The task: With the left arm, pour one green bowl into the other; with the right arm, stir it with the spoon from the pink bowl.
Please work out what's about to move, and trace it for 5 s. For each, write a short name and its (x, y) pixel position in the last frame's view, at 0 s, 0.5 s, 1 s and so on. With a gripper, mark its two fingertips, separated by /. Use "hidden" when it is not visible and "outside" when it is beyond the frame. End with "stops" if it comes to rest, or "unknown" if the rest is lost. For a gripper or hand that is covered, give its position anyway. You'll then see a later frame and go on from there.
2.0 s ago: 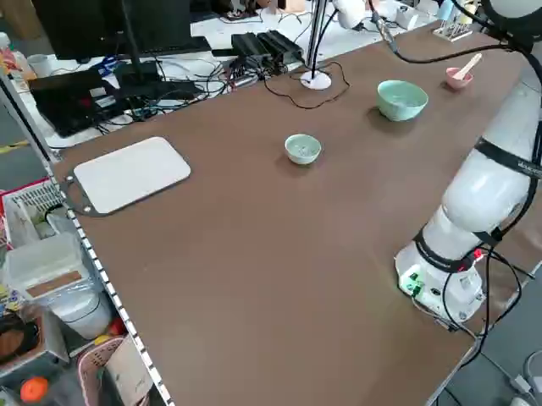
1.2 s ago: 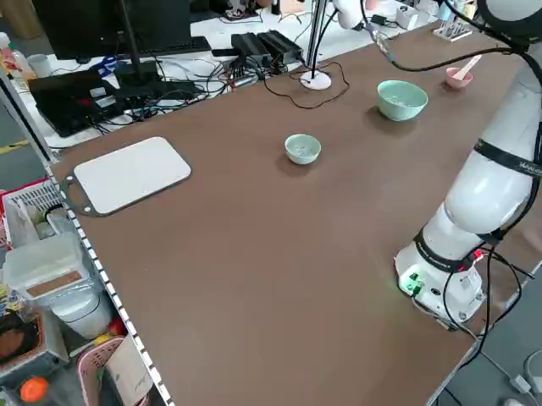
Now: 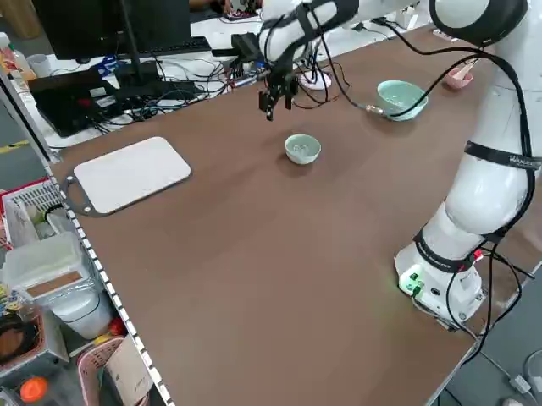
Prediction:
small green bowl: (302, 149) (302, 149) (302, 149) (303, 148) (303, 146) (303, 145) (310, 116) (319, 80) (340, 70) (360, 60) (372, 56)
left gripper: (270, 120)/(289, 109) (274, 136)/(291, 126) (277, 152)/(294, 143) (281, 157)/(294, 150) (285, 155)/(294, 150) (289, 153)/(293, 150) (296, 123)/(299, 120) (304, 86)/(307, 83) (329, 74)/(332, 71) (355, 62)/(358, 59) (371, 56)/(374, 54)

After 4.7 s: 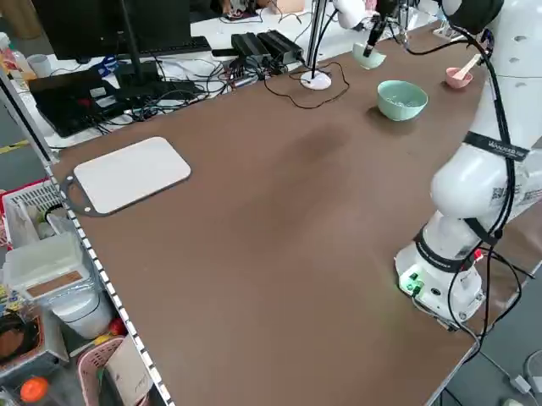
small green bowl: (368, 56) (375, 55) (382, 55) (383, 60) (386, 66) (390, 70) (392, 64) (395, 58) (386, 53) (375, 52) (356, 62)
cream spoon: (467, 68) (467, 68) (467, 68) (467, 68) hidden hidden hidden hidden hidden (477, 35) (467, 33)
left gripper: (365, 57)/(368, 54) (376, 56)/(378, 54) (387, 56)/(388, 53) (389, 63)/(390, 61) (393, 71)/(393, 68) (397, 75)/(397, 72) (399, 69)/(400, 66) (401, 63)/(402, 60) (392, 58)/(394, 55) (381, 56)/(383, 53) (358, 63)/(360, 60)
right gripper: (475, 53)/(483, 62) (475, 54)/(482, 61) (476, 55)/(482, 60) (476, 56)/(481, 60) (476, 57)/(480, 60) (476, 56)/(481, 59) (479, 52)/(483, 55) (481, 48)/(485, 51) (484, 33)/(488, 36) (484, 20)/(488, 23) (472, 16)/(477, 18)

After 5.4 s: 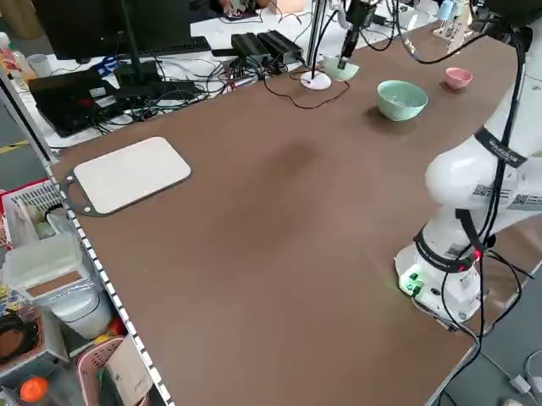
small green bowl: (340, 69) (329, 92) (317, 116) (306, 139) (306, 141) stops
cream spoon: (459, 31) (446, 43) (434, 54) (421, 66) (418, 72) (415, 78) (410, 81) (405, 82) stops
left gripper: (340, 69)/(342, 65) (327, 94)/(329, 91) (313, 120)/(315, 116) (299, 146)/(302, 142) (299, 150)/(302, 146) (298, 154)/(302, 149) (292, 121)/(300, 113) (284, 79)/(299, 67) (274, 42)/(294, 36) outside outside
right gripper: (463, 13)/(467, 14) (453, 23)/(457, 25) (442, 33)/(446, 35) (431, 43)/(435, 45) (427, 49)/(431, 51) (423, 55)/(427, 57) (417, 59)/(422, 61) (412, 63)/(416, 64) (410, 59)/(415, 60) stops

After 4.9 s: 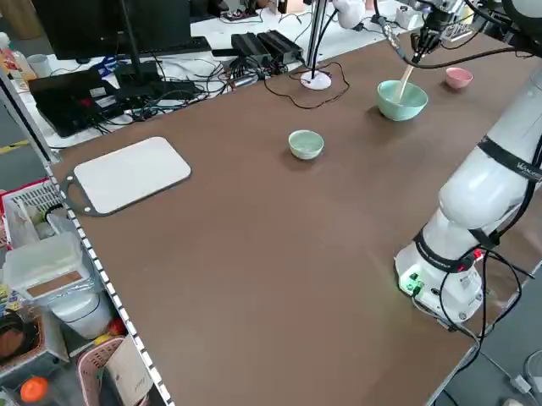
cream spoon: (404, 82) (412, 72) (420, 62) (428, 52) (438, 40) (449, 31) (457, 35) (465, 38) (470, 39) (474, 41) (476, 45)
right gripper: (412, 61)/(417, 63) (420, 49)/(425, 51) (428, 37)/(433, 39) (436, 25)/(441, 27) (446, 14)/(451, 16) (455, 6)/(461, 8) (463, 10)/(468, 12) (470, 14)/(475, 16) (476, 18)/(481, 19) (482, 21)/(487, 23) (485, 26)/(489, 28)

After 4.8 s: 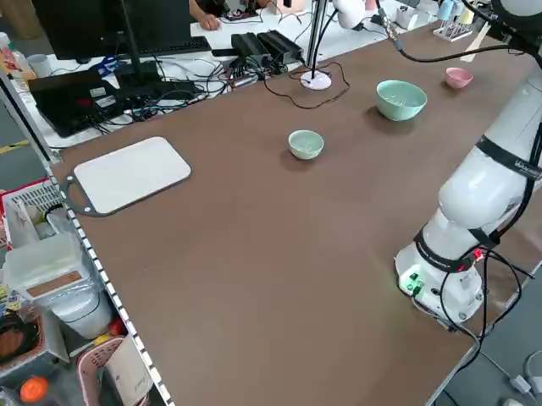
cream spoon: (477, 42) (474, 50) (472, 57) (470, 62) (469, 62) (469, 63) (468, 64) stops
right gripper: (486, 23)/(490, 25) (484, 31)/(488, 33) (482, 39)/(486, 41) (480, 44)/(484, 47) (480, 45)/(484, 48) (480, 46)/(484, 49) (478, 48)/(483, 51) (477, 49)/(482, 53) (475, 51)/(481, 56) (475, 47)/(482, 54) (475, 44)/(484, 52)

